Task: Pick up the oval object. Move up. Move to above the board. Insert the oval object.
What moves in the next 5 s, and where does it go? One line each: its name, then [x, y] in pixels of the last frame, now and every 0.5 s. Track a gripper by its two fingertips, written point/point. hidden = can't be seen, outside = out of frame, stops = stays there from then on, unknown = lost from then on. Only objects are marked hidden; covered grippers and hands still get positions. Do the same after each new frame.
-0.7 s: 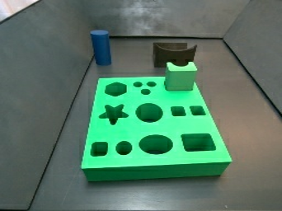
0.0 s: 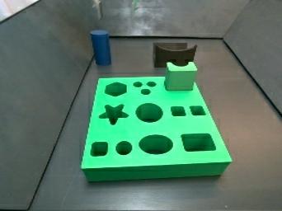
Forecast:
blue oval peg: [101, 48] [101, 48] [101, 48] [102, 48] [103, 49] [103, 42] [103, 33] [106, 20] [110, 8] hidden hidden
gripper: [133, 18]/[104, 19] [116, 32]/[88, 32] [116, 41]/[89, 41] [110, 47]/[98, 47] [110, 48]/[98, 48] [112, 46]/[100, 47] [110, 34]/[98, 35] [114, 18]/[101, 19] outside outside outside

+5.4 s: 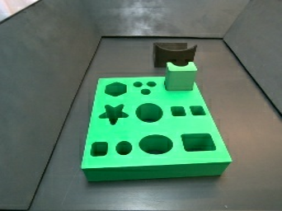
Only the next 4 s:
blue oval peg: hidden hidden hidden hidden [132, 22] [151, 65] [163, 97] [158, 117] [161, 137]
gripper: outside outside outside outside [146, 19]/[116, 20] [169, 68]/[141, 73] [174, 94]/[148, 98] [171, 116]/[146, 120] [173, 133]/[150, 137]

